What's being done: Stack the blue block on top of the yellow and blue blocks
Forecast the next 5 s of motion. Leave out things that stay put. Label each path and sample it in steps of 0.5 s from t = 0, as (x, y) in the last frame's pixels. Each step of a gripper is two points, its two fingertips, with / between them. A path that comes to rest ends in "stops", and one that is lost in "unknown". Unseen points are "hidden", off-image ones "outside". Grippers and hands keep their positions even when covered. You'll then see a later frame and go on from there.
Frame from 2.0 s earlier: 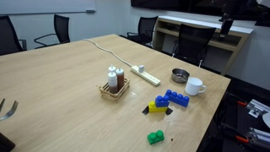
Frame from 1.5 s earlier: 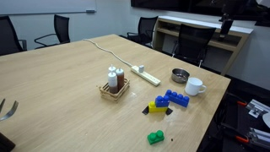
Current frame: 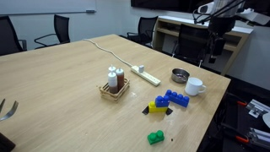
long blue block: (177, 98) (177, 98) (177, 98) (177, 98) (177, 98) (177, 98) (177, 98) (176, 97) (175, 96) (173, 94) (169, 91)
gripper: (208, 53)/(211, 62) (201, 70)/(207, 79) (197, 79)/(206, 88) (194, 79)/(202, 88) (185, 87)/(190, 98) (178, 89)/(181, 100) (176, 89)/(177, 100) (176, 92)/(176, 100) (176, 95)/(175, 98) (174, 88)/(174, 92) (169, 78)/(169, 82)

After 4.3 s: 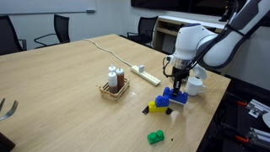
long blue block: (175, 96) (171, 93) (166, 90) (162, 87) (161, 90) (159, 93) stops
gripper: (175, 93)/(174, 97) (172, 82)/(172, 85) (165, 77)/(165, 81) (160, 85)/(162, 89) (157, 88)/(159, 93) stops

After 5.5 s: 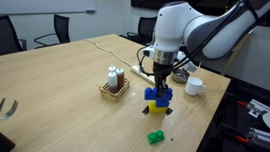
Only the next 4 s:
gripper: (157, 91)/(158, 96) (157, 92)/(158, 96) (156, 92)/(158, 96) (156, 93)/(157, 97) (156, 93)/(157, 97) (156, 93)/(157, 98) (159, 94)/(163, 104) (156, 83)/(159, 95) (157, 80)/(161, 92)

